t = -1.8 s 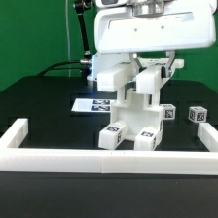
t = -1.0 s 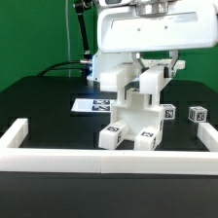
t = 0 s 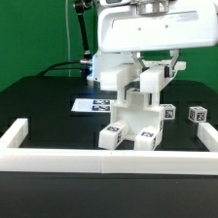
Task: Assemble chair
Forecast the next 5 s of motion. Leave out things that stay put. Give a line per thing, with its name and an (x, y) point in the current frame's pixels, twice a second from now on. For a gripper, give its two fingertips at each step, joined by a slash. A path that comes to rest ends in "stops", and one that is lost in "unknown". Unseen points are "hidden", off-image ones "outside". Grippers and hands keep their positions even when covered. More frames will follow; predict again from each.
gripper: (148, 77)/(165, 76) (147, 77)/(164, 76) (148, 75)/(164, 74) (147, 76)/(163, 76) (147, 76)/(163, 76) (149, 77)/(165, 77) (145, 77)/(161, 76) (145, 77)/(160, 77) (145, 77)/(162, 77) (145, 77)/(161, 77) (148, 76)/(164, 76)

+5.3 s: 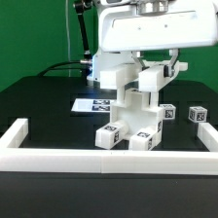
white chair backrest: (141, 74) (141, 74) (140, 74) (140, 74) (139, 74) (139, 74) stops
gripper: (148, 76)/(164, 76) (148, 76)/(164, 76) (147, 76)/(164, 76) (147, 76)/(163, 76) (146, 76)/(162, 76) stops

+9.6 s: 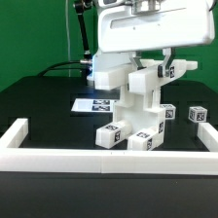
white chair backrest: (139, 73) (140, 73) (140, 73) (141, 73) (142, 72) (144, 72) stops
gripper: (144, 77)/(160, 76) (144, 77)/(160, 76) (147, 75)/(162, 74) (146, 76)/(161, 75) (147, 76)/(162, 75) (147, 76)/(162, 75) (148, 73)/(163, 72) (147, 75)/(162, 74) (147, 76)/(162, 75) (149, 76)/(165, 75) (150, 76)/(165, 75)

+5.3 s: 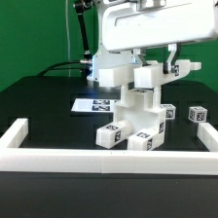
white chair backrest: (144, 72) (143, 72) (141, 73) (138, 73) (138, 73) (137, 73) (138, 73) (139, 73) (141, 72) (142, 72) (146, 72)
gripper: (149, 74)/(165, 73) (149, 74)/(164, 73) (148, 75)/(164, 74) (144, 75)/(160, 74) (144, 75)/(159, 74) (141, 75)/(156, 74) (143, 76)/(158, 76) (144, 77)/(158, 76) (145, 75)/(160, 74) (145, 75)/(160, 74) (150, 75)/(165, 74)

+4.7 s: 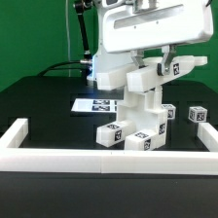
white chair backrest: (143, 72) (147, 72) (148, 71) (152, 70) (153, 66) (155, 68) (163, 69) (165, 59) stops
white chair seat with legs: (135, 121) (137, 121) (138, 121) (139, 121) stops
gripper: (146, 75)/(160, 74) (150, 75)/(165, 74) (149, 75)/(163, 74) (150, 75)/(162, 74) (150, 69)/(162, 68) (153, 72)/(166, 71) (160, 73)/(172, 71) (162, 63)/(174, 61) (157, 61)/(170, 58) (151, 63)/(164, 60) (159, 64)/(170, 67)

